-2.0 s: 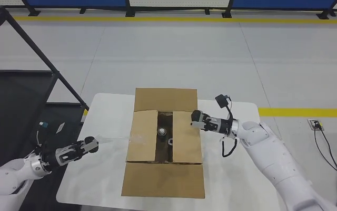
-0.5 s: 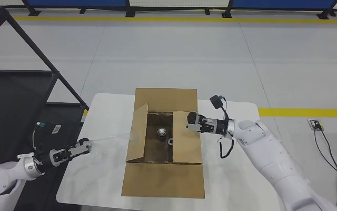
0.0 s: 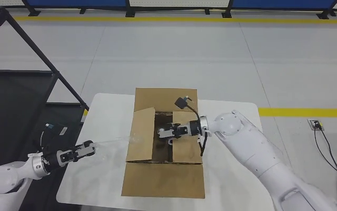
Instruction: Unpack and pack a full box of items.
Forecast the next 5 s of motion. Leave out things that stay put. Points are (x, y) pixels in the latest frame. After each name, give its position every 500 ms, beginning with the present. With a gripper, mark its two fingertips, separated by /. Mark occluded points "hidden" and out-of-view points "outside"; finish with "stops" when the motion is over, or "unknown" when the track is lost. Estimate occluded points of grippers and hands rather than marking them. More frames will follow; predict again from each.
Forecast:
brown cardboard box: (164, 142) (162, 143) (160, 143) (160, 143) (163, 141) (165, 140) (166, 140) (166, 139) (167, 139) (168, 138) (171, 139)
clear tape strip: (117, 141) (118, 142) (116, 142) (117, 142) (122, 143) (130, 143) (131, 141) (131, 141) (131, 140) (129, 142) (128, 142)
robot's left gripper: (95, 146)/(93, 148) (95, 146)/(95, 148) (95, 145)/(94, 148) (94, 145)/(93, 147) (94, 146)/(92, 149) (94, 147)/(92, 150) (111, 153)/(113, 157) (121, 152)/(122, 153) (118, 152)/(118, 152) (110, 154)/(110, 154) (105, 150)/(105, 150)
robot's right gripper: (160, 135)/(167, 130) (146, 132)/(156, 132) (145, 131)/(152, 132) (148, 133)/(148, 133) (152, 131)/(152, 131) (154, 130)/(154, 130) (154, 128)/(154, 128) (154, 129)/(154, 129) (155, 128)/(155, 128) (156, 126)/(157, 127) (159, 129)/(159, 129)

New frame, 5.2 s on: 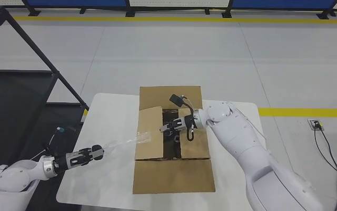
brown cardboard box: (173, 140) (174, 140) (176, 141) (177, 140) (176, 140) (178, 136) stops
clear tape strip: (128, 142) (127, 145) (125, 147) (124, 148) (122, 146) (131, 141) (138, 138) (143, 136) stops
robot's left gripper: (105, 150)/(105, 150) (104, 152)/(104, 152) (100, 151)/(102, 156) (93, 151)/(96, 159) (94, 150)/(96, 158) (95, 148)/(97, 156) (97, 147)/(98, 155) (94, 139)/(94, 139) (99, 135)/(110, 143) (112, 133)/(129, 151) (118, 131)/(138, 151)
robot's right gripper: (160, 130)/(160, 130) (163, 132)/(163, 132) (164, 132)/(164, 132) (164, 131)/(164, 131) (162, 131)/(166, 131) (164, 121)/(178, 109) (166, 118)/(180, 106) (168, 125)/(180, 109) (166, 130)/(177, 112) stops

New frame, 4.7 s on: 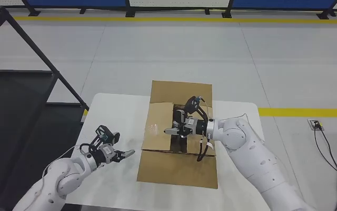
brown cardboard box: (179, 134) (179, 134) (179, 134) (179, 134) (179, 134) (179, 134) (180, 128) (181, 124) stops
clear tape strip: (143, 136) (145, 135) (147, 133) (148, 132) stops
robot's left gripper: (117, 133)/(135, 153) (113, 127)/(135, 144) (96, 122)/(120, 135) (97, 122)/(117, 129) (108, 137)/(122, 154) (129, 147)/(142, 172) (136, 137)/(151, 157) (130, 118)/(150, 128) (129, 115)/(146, 127) (138, 112)/(156, 123) (139, 113)/(157, 123)
robot's right gripper: (165, 132)/(176, 114) (168, 131)/(178, 114) (169, 130)/(178, 113) (173, 126)/(183, 108) (197, 114)/(206, 101) (212, 98)/(218, 94) (215, 96)/(221, 94) (215, 94)/(221, 93) (207, 89)/(217, 95) stops

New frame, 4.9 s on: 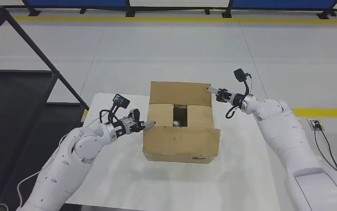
brown cardboard box: (181, 124) (181, 124) (180, 127) (179, 132) stops
robot's left gripper: (138, 112)/(156, 124) (140, 114)/(159, 124) (140, 116)/(159, 126) (142, 116)/(162, 127) (142, 114)/(164, 126) (140, 114)/(162, 128) (141, 115)/(161, 130) (139, 116)/(160, 130) (140, 117)/(159, 134) (111, 124)/(132, 134) (119, 133)/(140, 144)
robot's right gripper: (207, 88)/(218, 95) (203, 88)/(215, 95) (200, 93)/(211, 99) (207, 92)/(211, 96) (205, 98)/(210, 109) (199, 105)/(203, 115) (198, 102)/(201, 112) (196, 104)/(198, 119) (195, 108)/(200, 125) (193, 111)/(198, 126) (191, 111)/(198, 125)

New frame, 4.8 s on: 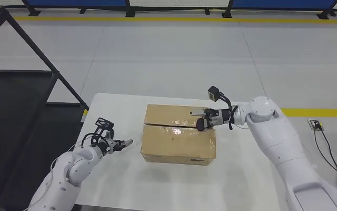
clear tape strip: (145, 131) (143, 131) (141, 131) (140, 130) (140, 128) (139, 129) (139, 129) (139, 129) (136, 128) (133, 127) (130, 125)
robot's left gripper: (111, 132)/(133, 141) (123, 133)/(143, 146) (120, 129)/(142, 137) (121, 128)/(141, 128) (124, 128)/(140, 127) (115, 129)/(129, 122) (130, 128)/(139, 126) (139, 126)/(139, 126) (134, 124)/(134, 124) (131, 122)/(131, 122) (123, 120)/(123, 120)
robot's right gripper: (191, 112)/(198, 126) (191, 110)/(198, 125) (191, 110)/(198, 124) (190, 110)/(198, 124) (189, 110)/(197, 124) (187, 110)/(196, 123) (187, 110)/(195, 123) (185, 110)/(195, 122) (185, 106)/(191, 117) (184, 110)/(191, 125) (182, 111)/(191, 127)

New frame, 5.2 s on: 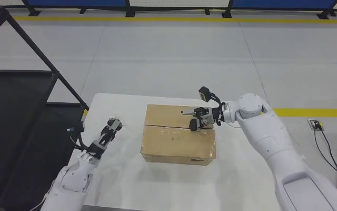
clear tape strip: (128, 124) (118, 121) (117, 117) (116, 112) (126, 100) (138, 90) (156, 90) (159, 89) (163, 87) stops
robot's left gripper: (119, 119)/(119, 119) (102, 114)/(102, 114) (88, 112)/(88, 112) (106, 99)/(106, 100) (108, 84)/(108, 84) (122, 77)/(122, 76) (144, 76)/(144, 76) (153, 77)/(153, 77) (153, 75)/(153, 75) (151, 75)/(151, 75) (149, 76)/(149, 76)
robot's right gripper: (182, 111)/(191, 127) (182, 110)/(192, 126) (183, 109)/(192, 125) (186, 103)/(191, 116) (185, 106)/(188, 113) (185, 105)/(188, 110) (179, 98)/(183, 96) (170, 101)/(186, 94) (171, 99)/(193, 94) (178, 98)/(201, 94) (183, 96)/(193, 93)

